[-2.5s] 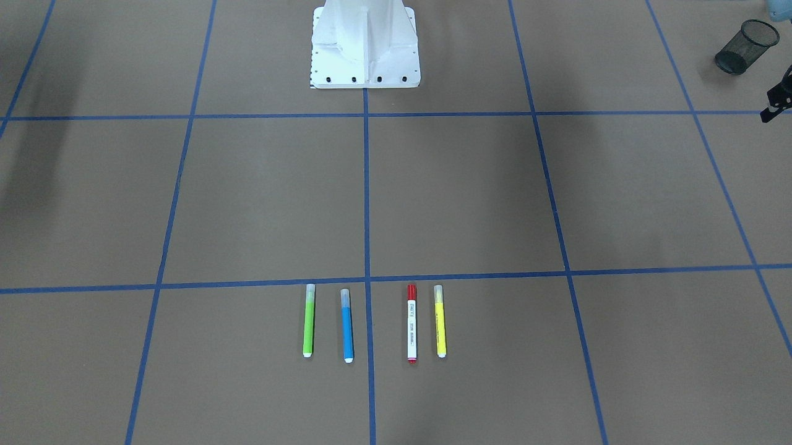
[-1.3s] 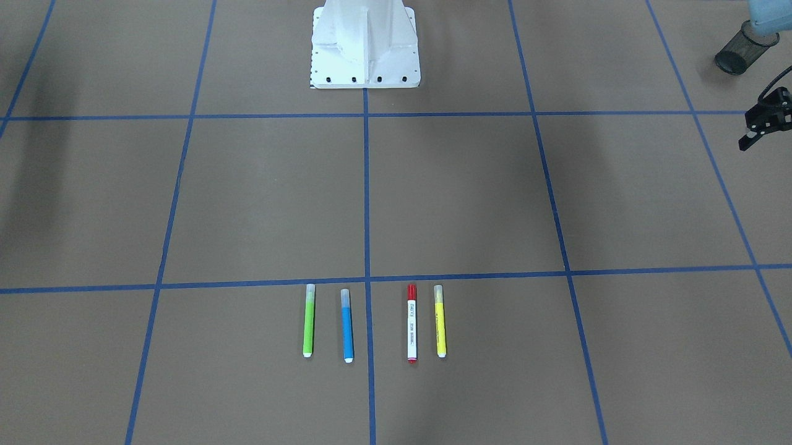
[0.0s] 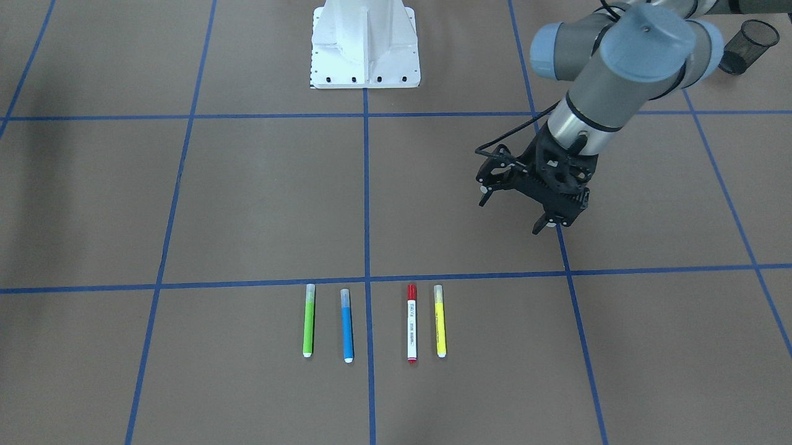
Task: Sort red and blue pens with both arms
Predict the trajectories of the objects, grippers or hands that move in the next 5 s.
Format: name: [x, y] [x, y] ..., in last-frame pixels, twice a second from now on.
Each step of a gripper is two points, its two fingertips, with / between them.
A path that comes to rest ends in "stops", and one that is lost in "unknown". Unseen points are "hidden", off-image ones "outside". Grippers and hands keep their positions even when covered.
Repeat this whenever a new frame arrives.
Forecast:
red and white pen: [412, 324] [412, 324] [412, 324] [412, 324] [412, 324] [412, 324] [412, 324] [407, 322] [402, 319] [449, 293] [530, 253]
robot's left gripper: [533, 231]/[484, 205] [481, 260]/[433, 244] [440, 280]/[392, 276] [420, 305]/[376, 302] [413, 307]/[387, 303] [412, 306]/[391, 304] [415, 306]/[397, 304] [412, 305]/[402, 304] [405, 299]/[396, 298] [406, 279]/[396, 278] [474, 231]/[463, 231]

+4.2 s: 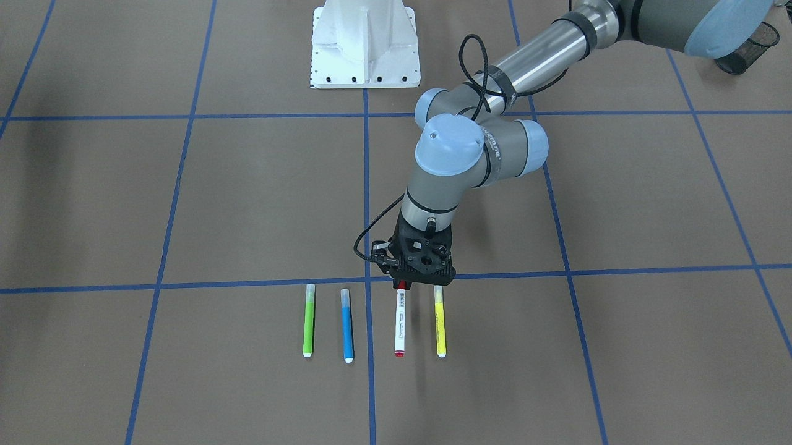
red and white pen: [400, 318] [480, 278] [561, 238] [641, 198] hidden hidden hidden hidden hidden hidden hidden
robot's left gripper: [400, 293]/[391, 291] [427, 268]/[418, 267] [518, 206]/[507, 206] [631, 158]/[618, 159] outside/[779, 133] outside outside outside [765, 0]/[765, 2] [739, 1]/[741, 3] [720, 6]/[722, 9]

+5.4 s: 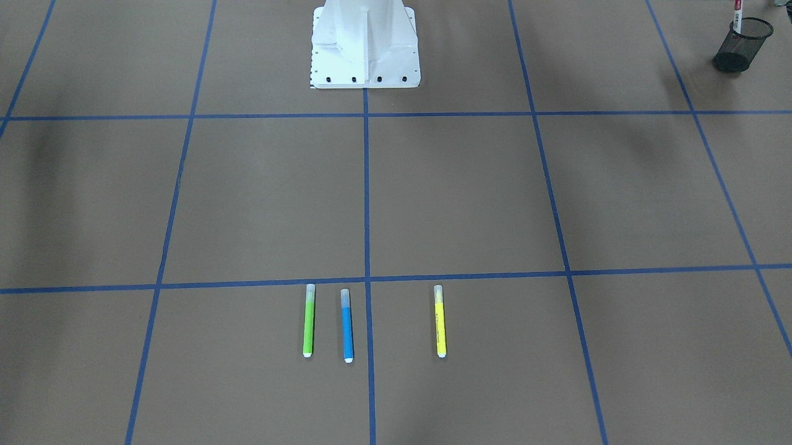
red and white pen: [738, 12] [743, 33] [746, 47] stops
robot's left gripper: [716, 8]/[718, 11] [722, 7]/[727, 14] [742, 1]/[752, 15] outside outside outside outside outside outside stops
robot's right gripper: outside outside outside outside outside outside outside [157, 224]/[99, 235] [271, 259]/[214, 262] [319, 292]/[266, 295] [347, 300]/[302, 303]

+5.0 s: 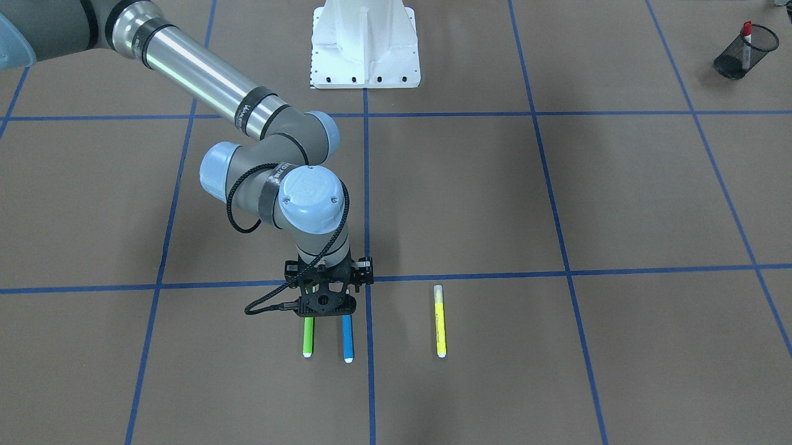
blue pen: [346, 326] [346, 326] [346, 326] [346, 326] [346, 326] [352, 328] [358, 329] [336, 313] [260, 278] [183, 243] [85, 218]
robot's right gripper: [348, 300]/[304, 303] [352, 301]/[320, 303] [345, 302]/[327, 303] [344, 303]/[327, 304] [343, 304]/[329, 304] [342, 304]/[334, 304] [356, 304]/[347, 304] [353, 284]/[343, 284] [294, 239]/[284, 239] [189, 199]/[177, 200] [78, 169]/[66, 170]

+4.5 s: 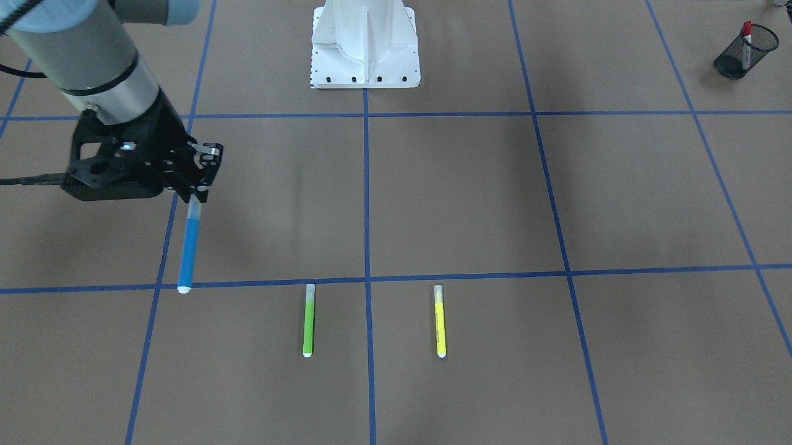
blue pen: [189, 245] [91, 220] [24, 203] hidden hidden hidden hidden hidden hidden hidden hidden
robot's right gripper: [195, 200]/[184, 201] [85, 171]/[73, 171] outside outside outside outside outside outside outside outside outside

